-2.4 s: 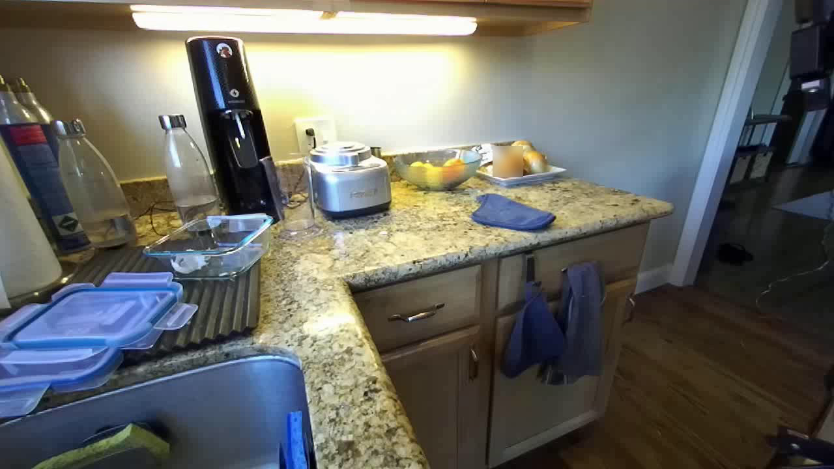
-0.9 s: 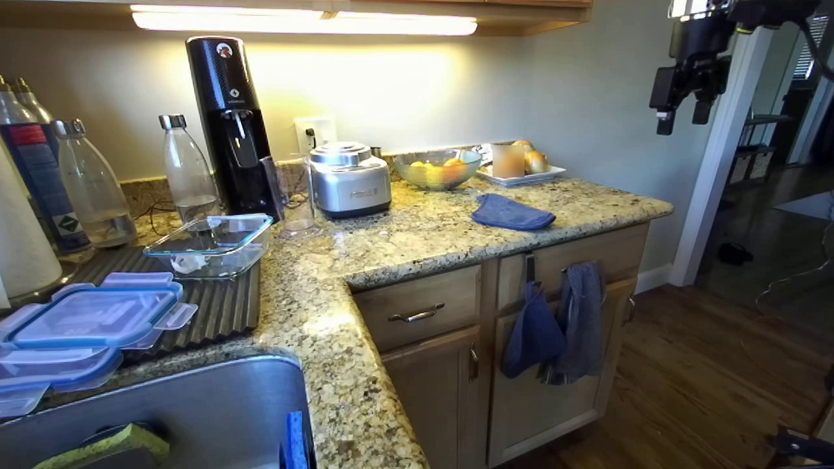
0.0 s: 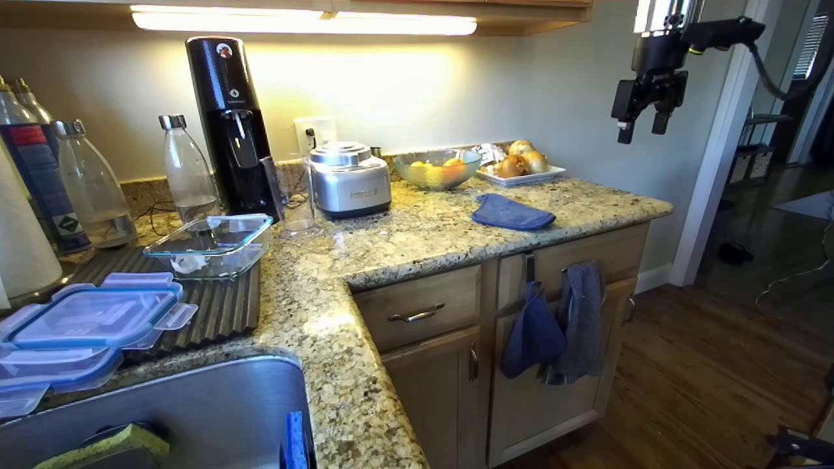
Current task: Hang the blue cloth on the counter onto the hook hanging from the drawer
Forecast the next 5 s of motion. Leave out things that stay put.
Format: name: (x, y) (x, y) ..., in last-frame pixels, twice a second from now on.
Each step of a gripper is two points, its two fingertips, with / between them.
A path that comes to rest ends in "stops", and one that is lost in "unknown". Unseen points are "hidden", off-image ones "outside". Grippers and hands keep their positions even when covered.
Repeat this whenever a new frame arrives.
gripper: (655, 133)/(625, 142) (612, 157)/(584, 164) (579, 170)/(553, 176) (570, 172)/(544, 178) (565, 174)/(540, 180) (543, 184)/(521, 191) (527, 190)/(508, 197) (517, 197)/(499, 204) (505, 202)/(493, 207) (501, 202)/(497, 203) (503, 187)/(501, 187)

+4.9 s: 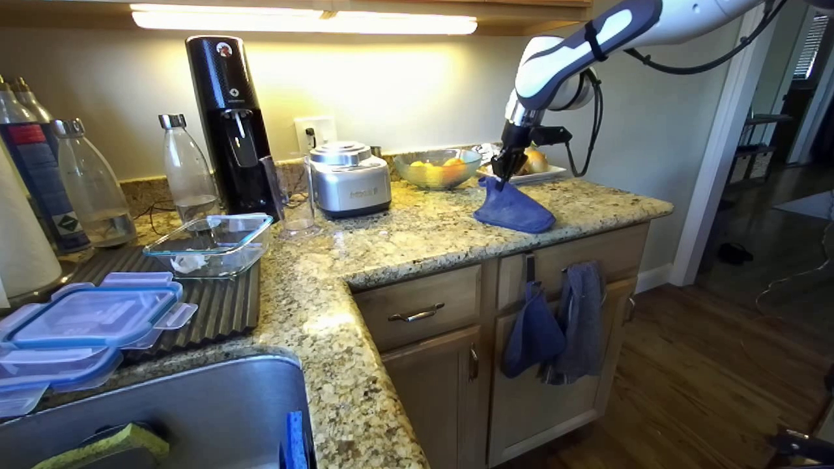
blue cloth oven mitt: (513, 208) (529, 208) (546, 211) (550, 215) (561, 223) (577, 235) (582, 246) (586, 263) (596, 290) (606, 317) (602, 330)
gripper: (502, 189)/(500, 190) (514, 171)/(512, 171) (529, 176)/(527, 176) (532, 177)/(530, 178) (537, 184)/(535, 185) (560, 187)/(558, 187) (565, 204)/(563, 205) (563, 204)/(561, 205) (576, 229)/(574, 230) (591, 274)/(590, 275) (584, 286)/(582, 287)

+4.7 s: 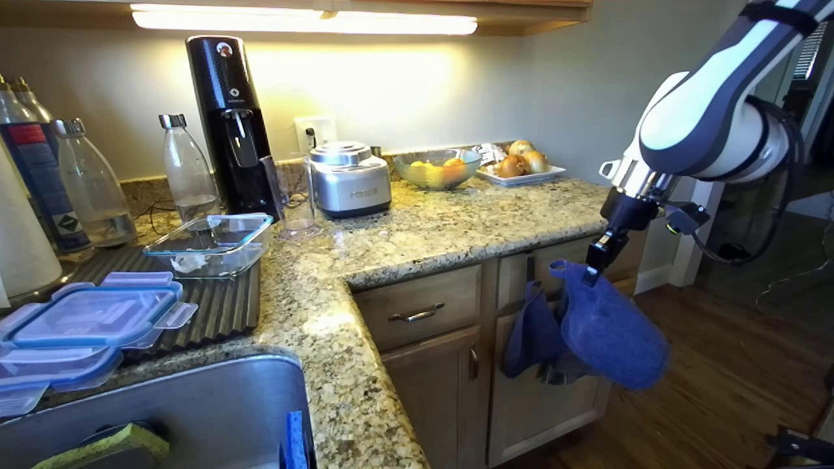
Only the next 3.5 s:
blue cloth oven mitt: (611, 330) (595, 330) (582, 335) (576, 336) (574, 342) (559, 341) (542, 339) (541, 339)
gripper: (590, 282)/(588, 284) (578, 286)/(576, 287) (567, 294)/(565, 295) (560, 299)/(558, 301) (561, 309)/(559, 310) (559, 307)/(555, 310) (573, 299)/(562, 308) (593, 282)/(583, 295)

